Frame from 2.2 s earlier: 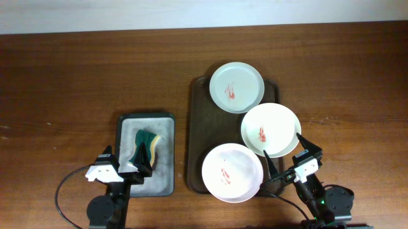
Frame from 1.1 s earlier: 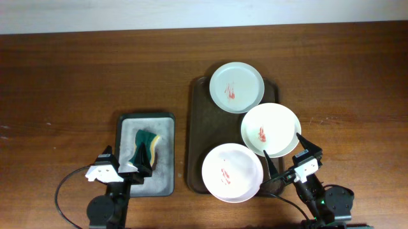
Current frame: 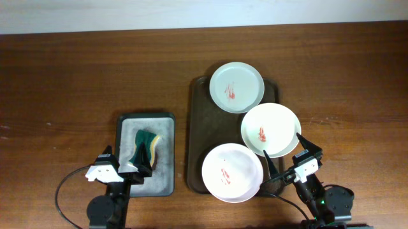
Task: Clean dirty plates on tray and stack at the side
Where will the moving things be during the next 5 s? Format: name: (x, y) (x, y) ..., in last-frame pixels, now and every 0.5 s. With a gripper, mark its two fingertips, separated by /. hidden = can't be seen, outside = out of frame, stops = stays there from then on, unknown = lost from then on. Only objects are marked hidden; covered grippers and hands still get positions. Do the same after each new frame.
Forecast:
robot's left gripper: (111, 146)/(141, 143) (111, 146)/(141, 143) (111, 146)/(141, 143) (111, 146)/(141, 143) (111, 146)/(141, 143) (115, 144)/(146, 144) (108, 130)/(142, 129) (113, 135)/(147, 126) (129, 150)/(150, 145) (142, 150)/(143, 150) (137, 155)/(151, 154)
robot's right gripper: (265, 151)/(296, 135) (265, 151)/(296, 135) (265, 151)/(296, 135) (265, 151)/(296, 135) (265, 151)/(296, 135) (264, 151)/(295, 134) (274, 136)/(307, 117) (267, 119)/(295, 110) (262, 147)/(291, 147) stops

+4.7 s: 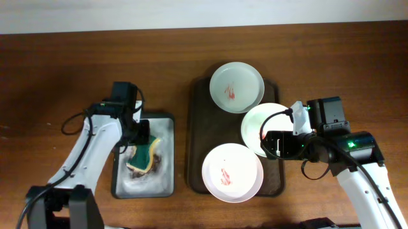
pale pink plate: (232, 172) (232, 172) (229, 166) (227, 160) (226, 157) (223, 155) (224, 149) (224, 152) (228, 154) (238, 144) (235, 137)
cream white plate: (271, 130) (271, 130) (273, 128) (275, 127) (275, 127) (275, 127) (279, 125) (281, 123) stops
green and yellow sponge: (143, 153) (145, 156) (164, 145) (182, 133) (212, 149) (213, 158) (221, 147) (223, 145) (182, 136) (151, 141) (150, 152)
robot's left gripper: (132, 141)/(147, 139) (145, 158)/(146, 158) (147, 131)/(147, 131) (159, 131)/(159, 131) (225, 158)/(225, 158) (216, 163)/(216, 163) (217, 142)/(217, 142) (238, 146)/(238, 146) (183, 133)/(183, 133) (148, 147)/(148, 147) (144, 149)/(149, 148)
robot's right gripper: (262, 145)/(292, 145) (262, 154)/(292, 156) (254, 174)/(267, 175) (252, 157)/(252, 157) (252, 158)/(252, 158) (251, 159)/(251, 159) (252, 157)/(252, 157) (255, 157)/(255, 157) (253, 158)/(253, 158) (267, 133)/(267, 133) (265, 132)/(265, 132)

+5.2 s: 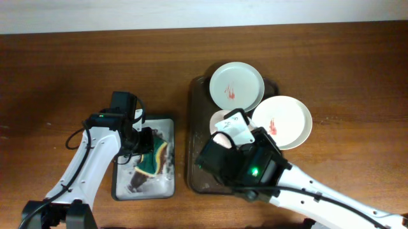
pale pink plate: (233, 135) (237, 128) (238, 128) (241, 128) (284, 112) (327, 112) (353, 130) (358, 134) stops
cream white plate: (282, 123) (282, 123) (282, 123) (282, 123) (282, 123) (282, 123) (282, 123) (273, 126) (251, 139) (238, 151) (238, 151)
pale blue plate: (237, 87) (237, 87) (237, 87) (237, 87) (237, 87) (237, 87) (237, 87) (233, 85) (229, 82) stops
robot's left gripper: (141, 149)/(152, 147) (137, 150)/(156, 146) (137, 150)/(156, 146) (137, 150)/(156, 147) (137, 151)/(156, 147) (137, 151)/(156, 147) (136, 151)/(157, 147) (136, 152)/(157, 148) (135, 153)/(157, 149) (153, 159)/(153, 159) (144, 155)/(156, 153)
robot's right gripper: (259, 131)/(259, 131) (261, 126)/(261, 126) (261, 126)/(261, 126) (263, 128)/(263, 128) (286, 121)/(286, 121) (389, 143)/(389, 143) (320, 106)/(335, 115) (309, 123)/(309, 123) (268, 150)/(269, 150) (262, 135)/(276, 133) (261, 140)/(275, 139)

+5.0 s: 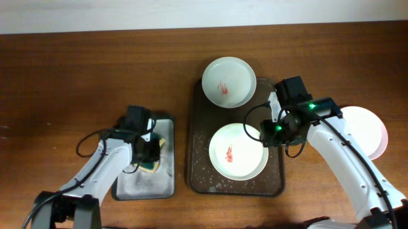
cream white plate: (238, 151) (237, 151) (236, 151) (234, 151) (233, 151) (235, 150) (245, 147) (249, 140) (247, 130) (253, 125) (253, 125)
green and yellow sponge: (150, 153) (182, 149) (213, 145) (229, 151) (214, 149) (217, 147) (179, 143) (150, 145) (149, 153) stops
robot's left gripper: (144, 155)/(156, 153) (150, 152)/(150, 152) (203, 127)/(203, 127) (240, 152)/(240, 152) (218, 140)/(218, 140) (238, 149)/(238, 149) (176, 125)/(176, 125) (145, 149)/(151, 147) (132, 139)/(163, 132) stops
robot's right gripper: (261, 140)/(275, 139) (259, 149)/(273, 148) (263, 151)/(263, 151) (263, 152)/(263, 152) (262, 154)/(262, 154) (264, 154)/(265, 154) (265, 158)/(265, 158) (279, 130)/(279, 130) (273, 121)/(273, 121) stops

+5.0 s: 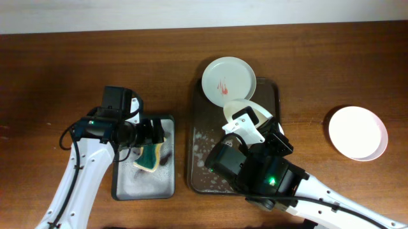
cream white plate: (253, 125) (252, 121) (263, 120) (311, 126) (359, 133) stops
pale blue plate: (229, 82) (229, 82) (229, 82) (229, 82) (229, 82) (234, 83) (240, 85) (248, 91) (246, 124) (240, 139) (240, 139)
robot's left gripper: (133, 139)/(163, 132) (133, 139)/(163, 132) (133, 139)/(163, 132) (133, 139)/(163, 132) (133, 139)/(163, 132) (133, 138)/(163, 132) (133, 138)/(163, 132) (133, 138)/(163, 132) (133, 138)/(163, 132) (135, 135)/(165, 128) (153, 152)/(154, 152)
robot's right gripper: (274, 120)/(274, 120) (275, 118)/(275, 118) (294, 120)/(294, 120) (385, 146)/(385, 146) (288, 90)/(302, 94) (251, 88)/(259, 87) (263, 75)/(272, 74) (272, 90)/(272, 90) (269, 140)/(270, 141) (265, 123)/(283, 121) (264, 127)/(281, 125)

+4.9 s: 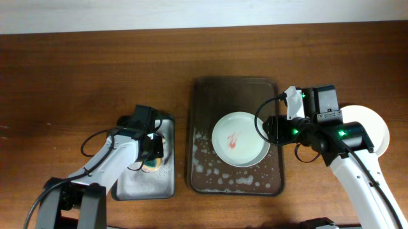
pale blue plate: (240, 139) (240, 139) (240, 139) (240, 138) (239, 137) (238, 135) (234, 135) (234, 137) (237, 136) (250, 133) (253, 135)
green and yellow sponge: (153, 154) (157, 149) (154, 154) (185, 147) (216, 140) (239, 133) (230, 130) (219, 135) (194, 132) (151, 139) (151, 149)
robot's left gripper: (152, 152)/(152, 152) (151, 154)/(161, 153) (145, 142)/(161, 139) (155, 145)/(155, 145) (212, 120)/(212, 120) (243, 131)/(243, 131) (221, 125)/(221, 125) (230, 136)/(230, 136) (198, 113)/(198, 113) (153, 147)/(153, 147) (145, 148)/(156, 147)
robot's right gripper: (264, 126)/(281, 125) (264, 128)/(282, 126) (264, 128)/(282, 126) (277, 124)/(283, 124) (264, 134)/(264, 134) (263, 136)/(263, 136) (260, 137)/(260, 137) (261, 138)/(261, 138) (265, 141)/(265, 141) (280, 133)/(280, 133) (279, 127)/(279, 127)

